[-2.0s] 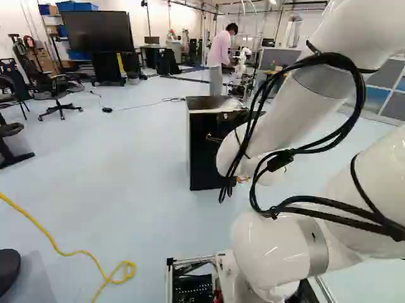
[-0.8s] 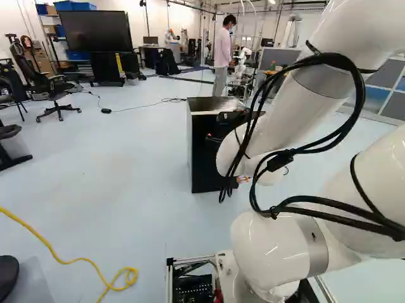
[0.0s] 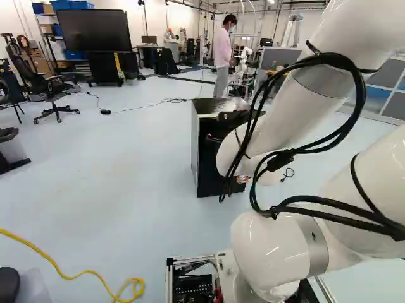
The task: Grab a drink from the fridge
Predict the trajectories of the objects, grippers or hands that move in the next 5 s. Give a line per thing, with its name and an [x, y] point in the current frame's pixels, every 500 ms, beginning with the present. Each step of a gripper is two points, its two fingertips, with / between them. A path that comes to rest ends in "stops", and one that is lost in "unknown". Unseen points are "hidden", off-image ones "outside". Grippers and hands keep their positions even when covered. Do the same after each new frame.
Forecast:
black mini fridge door: [229, 156] [234, 158] [238, 160] [242, 162] [245, 163] [250, 165] stops

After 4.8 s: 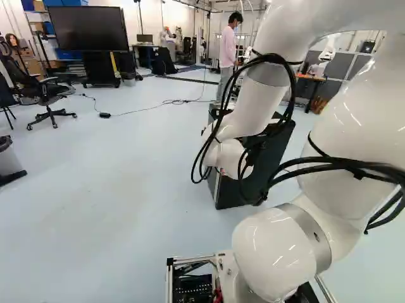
robot's right gripper: [208, 129]/[235, 133] [210, 128]/[236, 133] [213, 128]/[238, 133] [219, 131]/[243, 138] [221, 131]/[245, 139] [221, 129]/[243, 137] [222, 129]/[244, 137] [224, 128]/[246, 137] [227, 128]/[249, 137] [229, 128]/[251, 137] [232, 133]/[255, 142]

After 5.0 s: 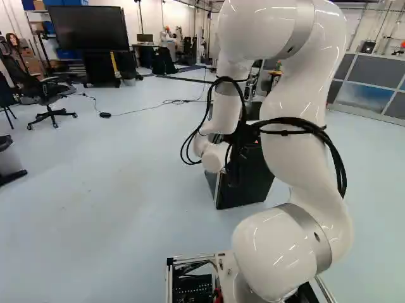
robot's right gripper: [232, 133]/[255, 142] [233, 136]/[258, 145] [229, 137]/[254, 145] [223, 138]/[248, 145] [217, 137]/[242, 144] [214, 135]/[238, 142] [216, 132]/[239, 141] [218, 131]/[240, 140] [222, 130]/[243, 141] [224, 129]/[245, 140] [227, 130]/[248, 141]

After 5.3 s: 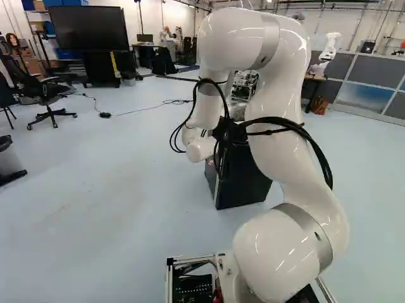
black mini fridge door: [251, 165] [252, 168] [258, 176] [262, 179] [265, 181] [270, 184] [279, 186] [286, 188] [292, 188] [297, 188] [301, 187]
robot's right gripper: [228, 129]/[248, 141] [232, 131]/[253, 142] [240, 135]/[262, 147] [249, 140]/[273, 153] [259, 145]/[284, 159] [266, 151]/[294, 166] [276, 158]/[306, 175] [289, 163]/[321, 183] [304, 169]/[337, 192] [317, 170]/[348, 196] [319, 169]/[350, 194]

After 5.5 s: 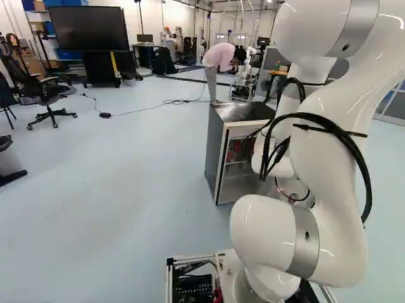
black mini fridge door: [306, 187] [310, 185] [314, 183] [317, 181] stops
robot's right gripper: [323, 166]/[351, 191] [330, 163]/[355, 188] [336, 159]/[358, 183] [340, 154]/[360, 177] [342, 153]/[361, 177] [332, 151]/[356, 173] [313, 147]/[342, 165] [293, 144]/[323, 158] [270, 141]/[299, 150] [252, 143]/[278, 148] [246, 147]/[272, 152]

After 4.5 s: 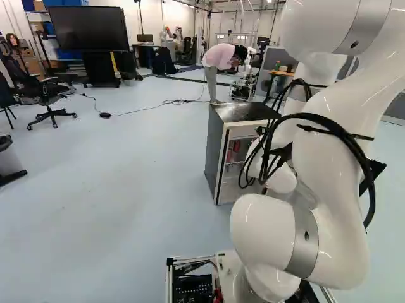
robot's right gripper: [252, 143]/[278, 148] [246, 147]/[272, 152] [244, 152]/[269, 156] [242, 155]/[266, 159] [241, 157]/[263, 161] [239, 159]/[260, 163] [239, 161]/[259, 165] [240, 161]/[260, 165] [242, 159]/[262, 163] [244, 156]/[263, 160] [244, 153]/[262, 157]

